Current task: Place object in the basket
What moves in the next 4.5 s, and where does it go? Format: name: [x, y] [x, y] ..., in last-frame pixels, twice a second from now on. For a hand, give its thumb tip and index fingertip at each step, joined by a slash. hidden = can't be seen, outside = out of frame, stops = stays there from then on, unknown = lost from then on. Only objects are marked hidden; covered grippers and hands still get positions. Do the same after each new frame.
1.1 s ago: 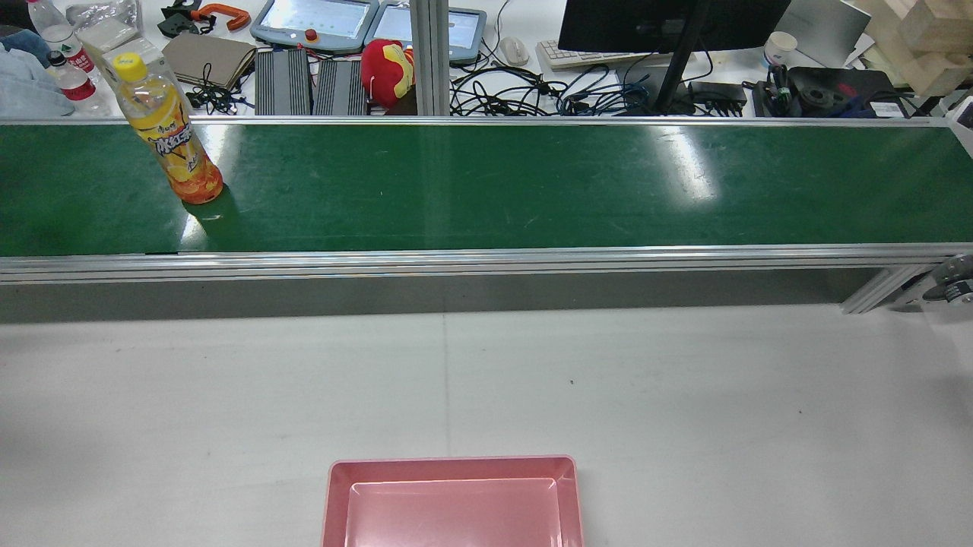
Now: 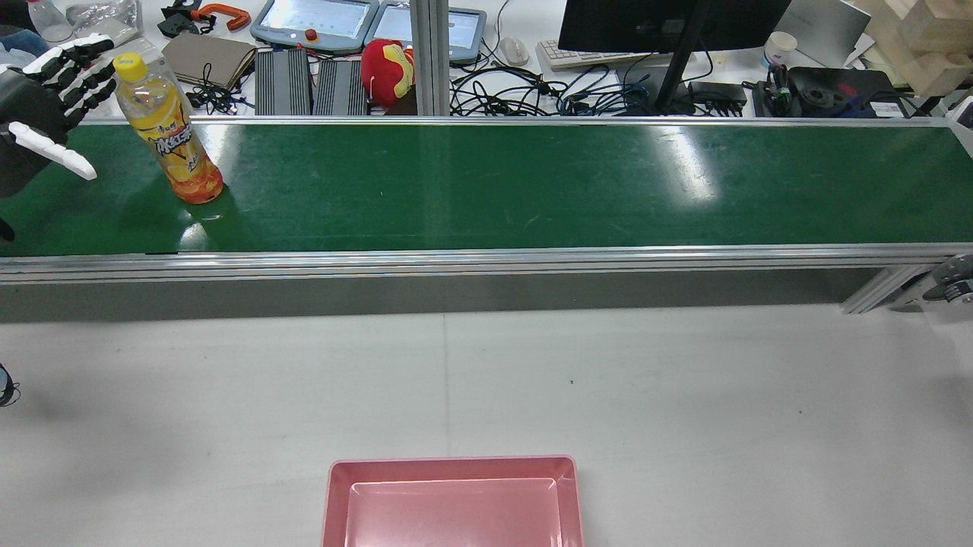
iced tea bottle with yellow cap: [169, 132] [169, 132] [171, 132] [186, 134] [248, 183] [360, 345] [399, 450] [389, 488] [379, 525] [374, 544]
left robot hand: [93, 175]/[111, 44] [141, 185]/[161, 61] [184, 177]/[204, 83] [212, 137]/[232, 117] [273, 195]/[287, 183] [376, 372]/[397, 354] [408, 481]/[451, 439] [393, 507]/[474, 433] [378, 533]/[498, 427] [371, 545]/[509, 424]

